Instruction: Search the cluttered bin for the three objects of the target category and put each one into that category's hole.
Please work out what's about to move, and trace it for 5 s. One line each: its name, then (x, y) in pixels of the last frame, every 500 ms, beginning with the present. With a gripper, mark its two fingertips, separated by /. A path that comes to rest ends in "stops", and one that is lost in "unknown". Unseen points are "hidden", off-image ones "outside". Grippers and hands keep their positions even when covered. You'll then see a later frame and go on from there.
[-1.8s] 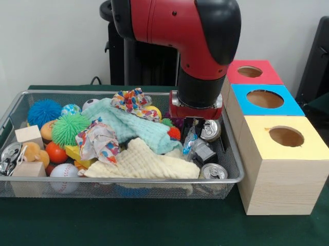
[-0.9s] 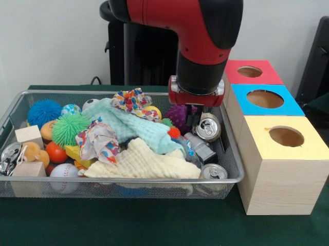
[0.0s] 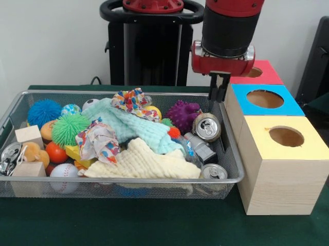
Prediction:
gripper: (212, 101)/(212, 101) (191, 108)/(191, 108) (180, 113)/(180, 113) (180, 114)/(180, 114) (181, 115)/(181, 115) (181, 123)/(181, 123) (183, 133)/(162, 131) (188, 136)/(167, 136) (206, 140)/(185, 140) (201, 147)/(181, 148) (196, 149)/(177, 150)

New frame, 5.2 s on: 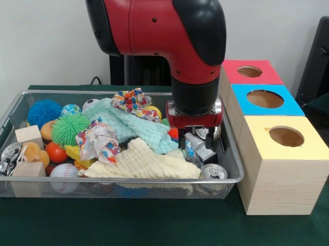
gripper: (202, 147)/(183, 149) (207, 146)/(187, 147) (204, 155)/(184, 156) (205, 158)/(186, 160) (207, 157)/(188, 159) (201, 157)/(182, 159) (188, 155)/(169, 156) (193, 155)/(175, 156) (202, 154)/(184, 156) (202, 154)/(184, 156) (199, 150)/(181, 152)

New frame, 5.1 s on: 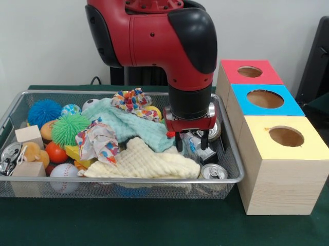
crushed clear plastic bottle with blue label: (192, 147) (195, 144) (195, 144) (194, 145) (195, 145) (198, 144) (204, 139) (209, 133) (216, 126) (224, 116) (232, 107)
gripper: (198, 148)/(180, 150) (200, 143)/(182, 145) (201, 142)/(183, 144) (192, 145)/(191, 145) (192, 145)/(191, 145) (196, 144)/(194, 144) (200, 136)/(199, 136) (208, 129)/(206, 129) (214, 122)/(212, 122) (221, 112)/(219, 112) (229, 102)/(228, 102)

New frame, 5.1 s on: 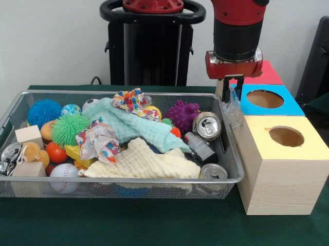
crushed clear plastic bottle with blue label: (233, 106) (233, 99) (233, 90) (234, 84) (240, 81) (248, 76) (263, 76) (273, 81) (274, 85) stops
gripper: (229, 102)/(228, 102) (231, 95)/(229, 95) (232, 86)/(231, 86) (233, 79)/(231, 79) (240, 76)/(238, 76) (245, 72)/(244, 72) (262, 72)/(260, 72) (271, 77)/(269, 77) (272, 79)/(270, 79) (274, 83)/(272, 83) (271, 84)/(270, 84)

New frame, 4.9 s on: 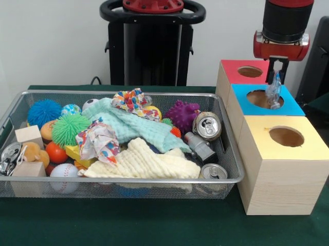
crushed clear plastic bottle with blue label: (274, 87) (272, 88) (272, 88) (272, 88) (271, 88) (270, 88) (270, 88) (270, 88) (267, 88) (260, 94) hidden
gripper: (272, 84)/(270, 84) (269, 84)/(268, 84) (269, 85)/(268, 85) (269, 85)/(267, 85) (268, 85)/(266, 85) (267, 85)/(266, 85) (267, 85)/(266, 85) (267, 85)/(266, 85) (274, 88)/(255, 86) (266, 98)/(247, 96) (268, 96)/(249, 94)

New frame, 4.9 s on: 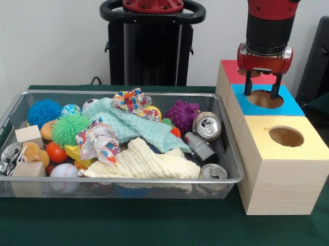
gripper: (267, 97)/(248, 95) (274, 83)/(255, 81) (258, 59)/(237, 58) (192, 72)/(174, 68) (161, 89)/(144, 85) (165, 102)/(148, 99) (164, 108)/(148, 105) (160, 99)/(143, 96) (145, 99)/(127, 95) (119, 115)/(99, 111) (113, 128)/(94, 124)

